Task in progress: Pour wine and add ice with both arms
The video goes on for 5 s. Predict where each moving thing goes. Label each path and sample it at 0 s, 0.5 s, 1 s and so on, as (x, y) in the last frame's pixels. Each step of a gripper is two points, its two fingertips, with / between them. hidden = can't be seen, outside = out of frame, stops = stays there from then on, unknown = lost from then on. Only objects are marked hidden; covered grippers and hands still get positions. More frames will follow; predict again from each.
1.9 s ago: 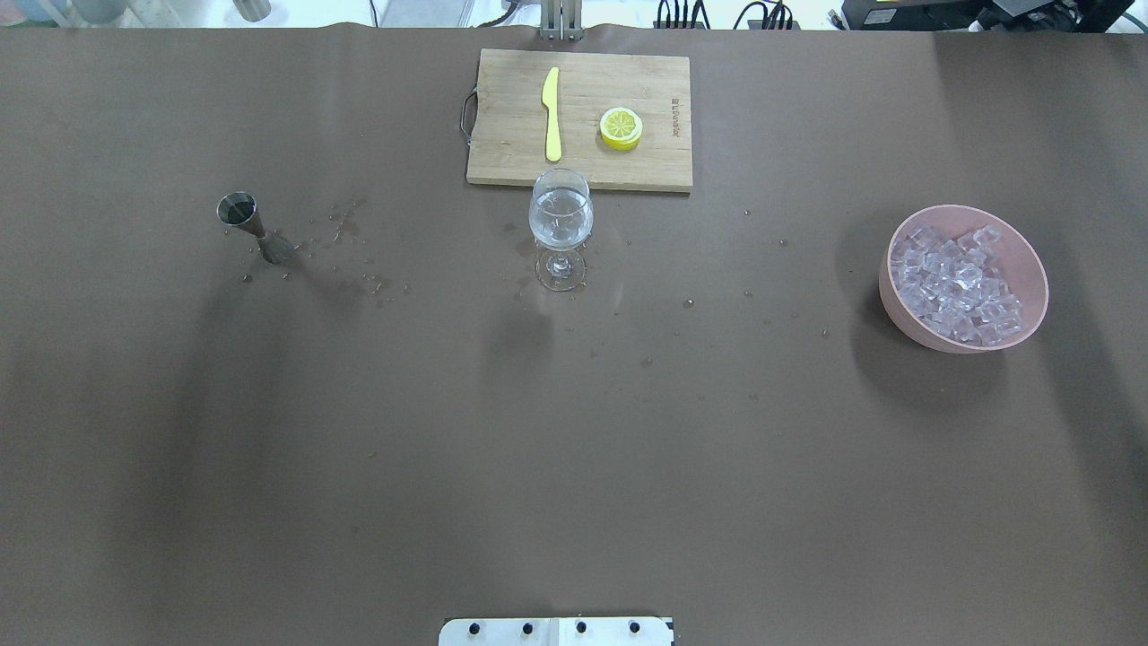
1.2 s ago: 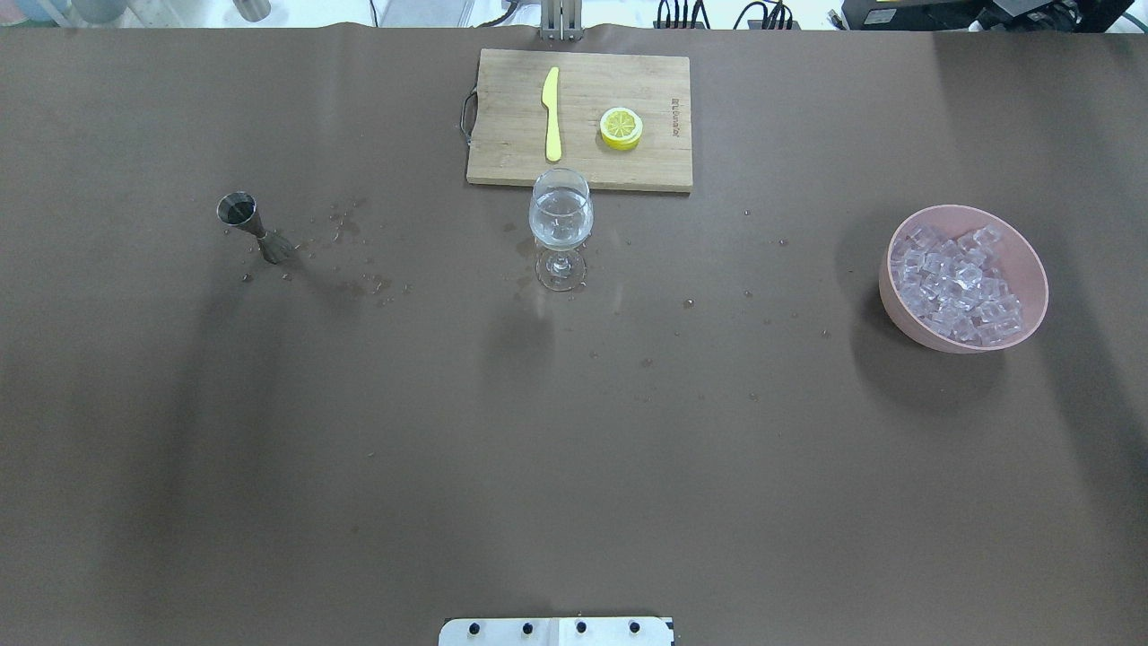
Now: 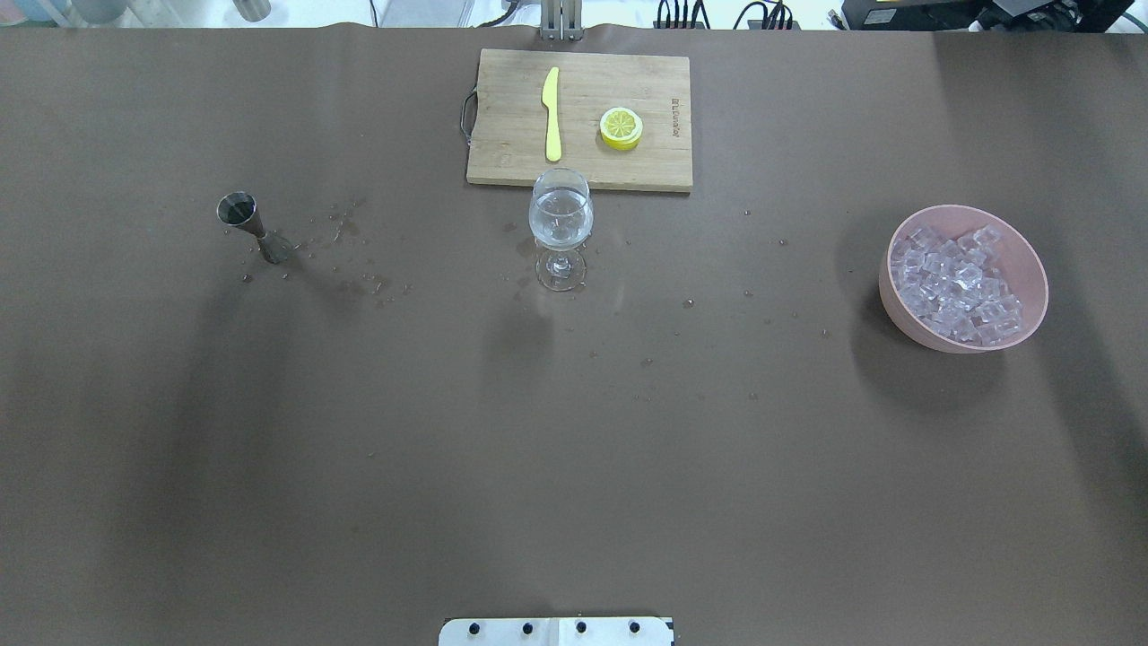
robot's left gripper: outside outside outside outside/(18, 105) (117, 182)/(197, 160) (211, 274)/(285, 246) (237, 327)/(308, 296) (227, 311)/(293, 279) (236, 298)/(299, 266) (226, 273)/(288, 240) (228, 258)/(288, 225)

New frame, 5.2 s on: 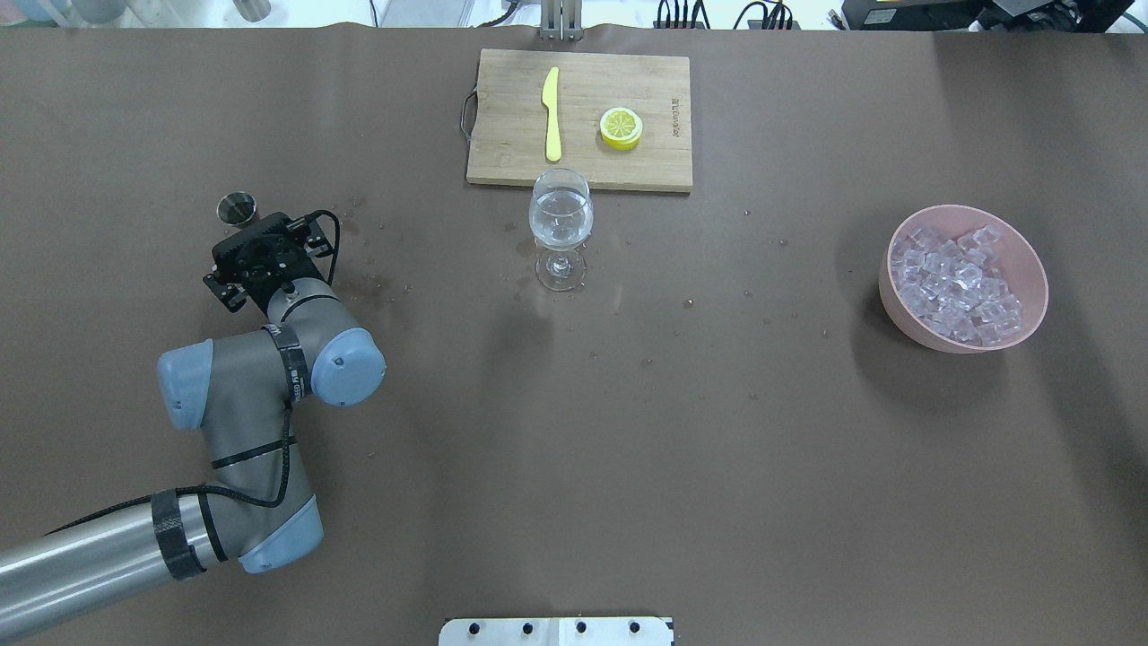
steel jigger: (253, 228) (253, 228) (253, 228) (253, 228) (251, 217) (239, 152) (248, 117) (317, 84) (396, 114) (427, 142) (441, 168)
robot's left gripper: (221, 253)/(280, 220) (214, 249)/(272, 217) (215, 244)/(272, 211) (218, 234)/(264, 209) (239, 214)/(254, 204) (230, 150)/(246, 140) (257, 86)/(277, 78) (326, 59)/(346, 54) (409, 112)/(429, 113) (436, 131)/(455, 134) (453, 165)/(471, 168)

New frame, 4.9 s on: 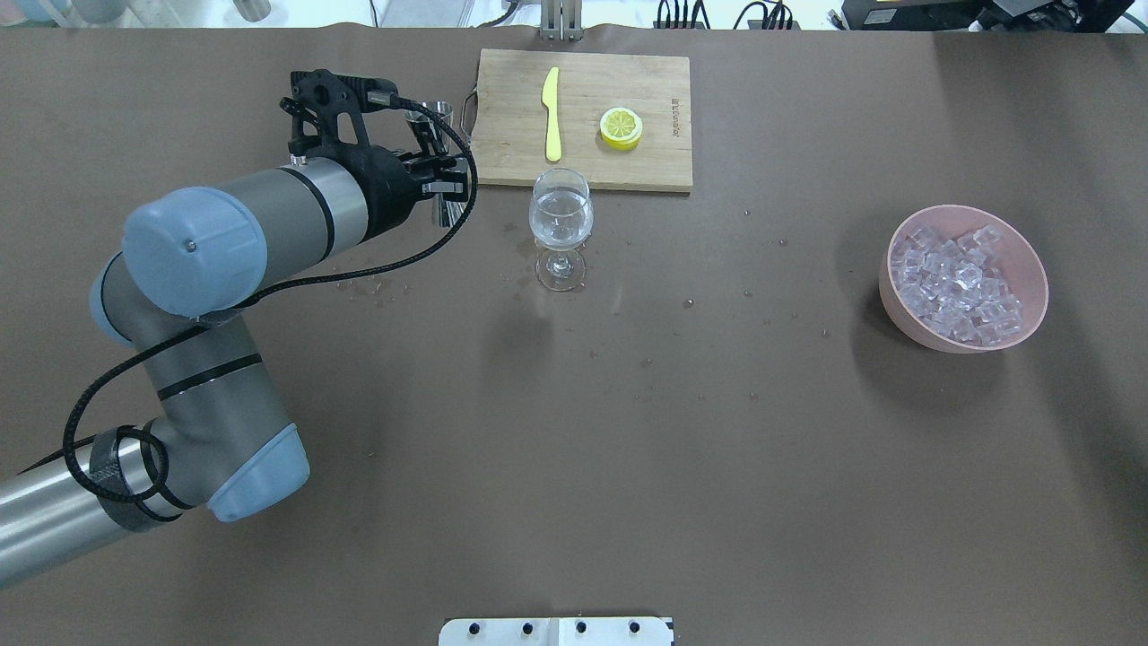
steel jigger: (439, 165) (449, 179) (462, 177) (488, 193) (511, 208) (523, 218) (535, 228) (540, 222) (536, 206) hidden hidden
robot's left gripper: (452, 161)/(470, 164) (460, 176)/(479, 180) (468, 170)/(488, 177) (501, 191)/(522, 197) (516, 215)/(537, 223) (528, 224)/(548, 232) (528, 231)/(547, 241) (510, 221)/(529, 232) (509, 203)/(529, 215) (503, 191)/(522, 204) (493, 188)/(512, 201)

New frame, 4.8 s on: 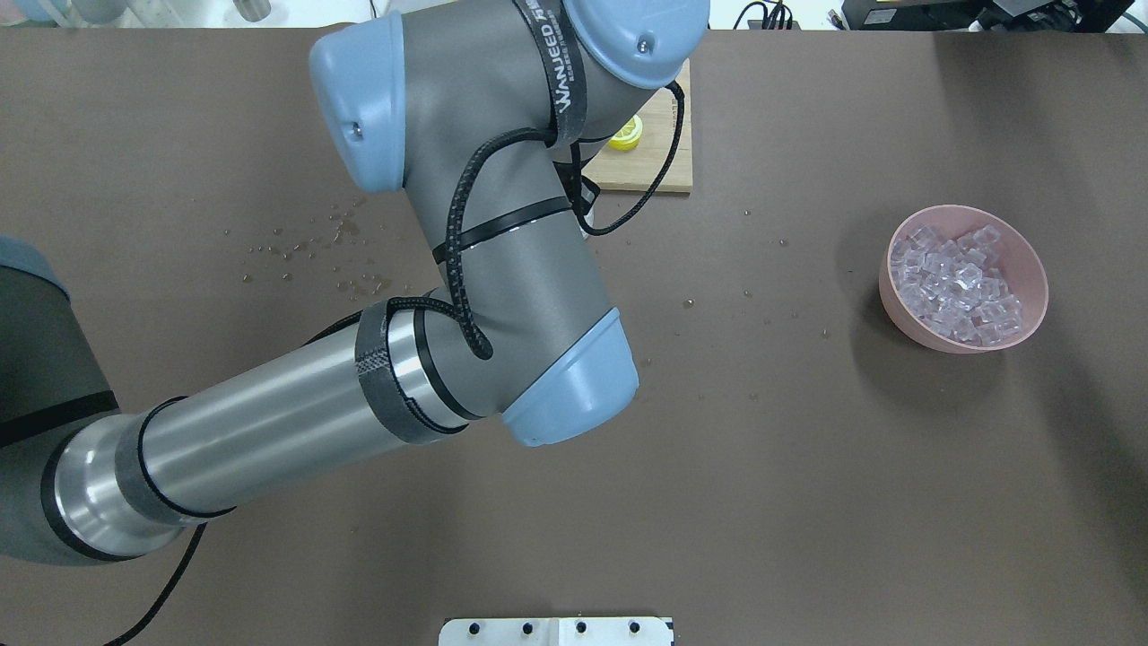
steel jigger: hidden hidden (528, 180) (528, 172) (524, 168) (504, 165) (441, 153) (350, 135) (259, 117) (212, 143) (241, 205)
robot's left gripper: (495, 187)/(515, 200) (493, 187)/(511, 200) (491, 180)/(510, 194) (492, 171)/(510, 186) (491, 172)/(509, 187) (475, 171)/(494, 184) (418, 125)/(440, 135) (323, 108)/(344, 113) (235, 107)/(256, 108) (211, 134)/(230, 131) (243, 192)/(261, 188)

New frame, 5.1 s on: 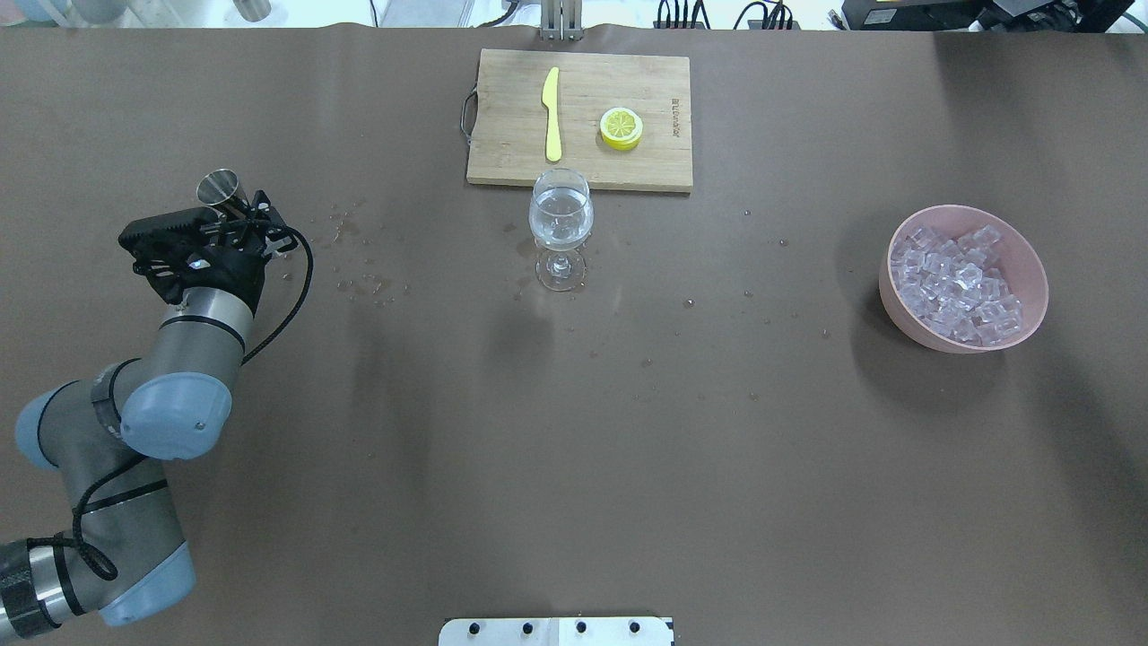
steel jigger: (244, 212) (242, 225) (242, 234) (242, 239) (247, 240) (250, 244) (251, 248) (252, 248) (254, 248) (258, 251) (263, 258)
robot's left gripper: (243, 196)/(261, 193) (237, 212)/(255, 209) (239, 219)/(256, 216) (239, 222)/(256, 219) (243, 221)/(260, 217) (247, 227)/(264, 224) (246, 230)/(264, 227) (246, 232)/(264, 229) (249, 229)/(267, 227) (251, 228)/(270, 226) (242, 230)/(279, 226)

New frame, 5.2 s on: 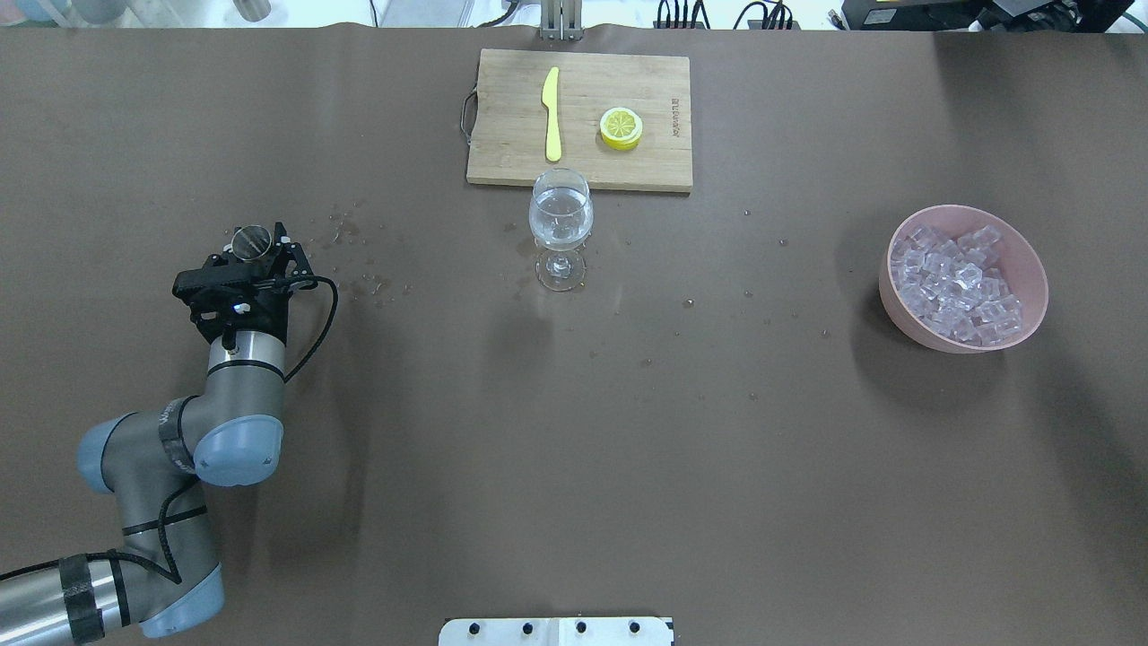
robot's left gripper: (242, 230)/(280, 226) (226, 238)/(294, 230) (232, 253)/(300, 245) (222, 273)/(291, 267) (207, 297)/(278, 291) (223, 309)/(295, 304) (201, 302)/(286, 297) (157, 213)/(247, 218) (127, 121)/(216, 127) (104, 99)/(194, 103) (101, 98)/(191, 102)
robot's right gripper: outside outside outside outside outside outside outside (1057, 231)/(1131, 223) (985, 255)/(1058, 240) (947, 264)/(1012, 244) (941, 272)/(1006, 252)

